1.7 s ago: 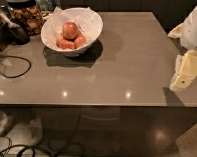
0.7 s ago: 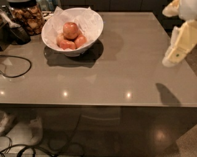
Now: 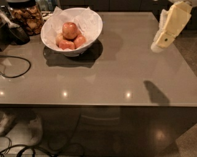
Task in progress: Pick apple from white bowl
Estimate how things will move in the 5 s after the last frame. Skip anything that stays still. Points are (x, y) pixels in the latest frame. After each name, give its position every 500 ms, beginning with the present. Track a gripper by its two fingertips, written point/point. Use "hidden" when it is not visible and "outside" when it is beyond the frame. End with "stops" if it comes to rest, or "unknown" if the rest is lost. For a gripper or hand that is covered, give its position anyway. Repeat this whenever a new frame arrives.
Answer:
robot gripper with yellow fingers: (153, 50)/(150, 0) (131, 40)/(129, 0) (113, 33)/(115, 0) (99, 28)/(103, 0) (85, 24)/(92, 0) (80, 22)/(89, 0) (75, 21)/(86, 0) (68, 23)/(81, 0) (64, 25)/(79, 3) (59, 29)/(76, 7) (57, 31)/(75, 9)

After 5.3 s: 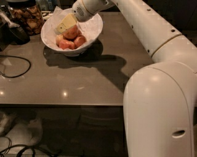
red apple: (70, 30) (70, 30) (70, 30) (70, 30) (70, 30) (70, 31) (70, 31) (70, 31) (69, 31) (67, 29) (63, 24)
robot gripper with yellow fingers: (56, 32)/(74, 11) (60, 33)/(78, 13) (62, 34)/(79, 15) (60, 32)/(77, 13) (58, 32)/(75, 14) (58, 32)/(74, 16) (62, 32)/(73, 23) (61, 32)/(73, 23) (60, 31)/(72, 23) (57, 28)/(70, 20) (53, 23)/(67, 15)

